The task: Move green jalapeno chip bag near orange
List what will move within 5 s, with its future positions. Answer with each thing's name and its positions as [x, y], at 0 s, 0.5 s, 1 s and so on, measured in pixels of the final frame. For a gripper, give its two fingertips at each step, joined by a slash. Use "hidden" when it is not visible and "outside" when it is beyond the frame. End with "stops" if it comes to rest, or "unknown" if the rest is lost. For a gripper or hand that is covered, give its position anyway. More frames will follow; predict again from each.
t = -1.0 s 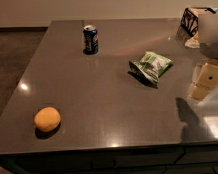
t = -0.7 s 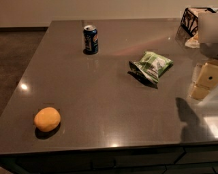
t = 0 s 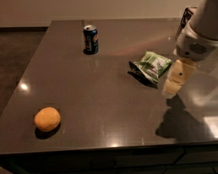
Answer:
green jalapeno chip bag: [151, 67] [151, 67] [151, 67] [151, 67] [149, 67] [145, 67] [134, 67] [121, 68] [102, 73] [91, 81] [86, 87]
robot gripper: [167, 96]/[166, 86] [154, 90]/[156, 79] [142, 83]/[147, 71] [135, 78]/[141, 66] [140, 75]/[142, 68] [141, 72]/[141, 69] [134, 71]/[135, 67] [124, 71]/[124, 67] [107, 74]/[107, 70] [97, 82]/[97, 78] [93, 89]/[92, 84]

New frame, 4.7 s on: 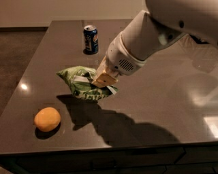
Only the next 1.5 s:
green jalapeno chip bag: [87, 83] [86, 88] [85, 94] [84, 97]
robot gripper: [94, 85]/[93, 81] [92, 90]/[92, 86] [90, 96]/[91, 91] [89, 100]/[90, 95]

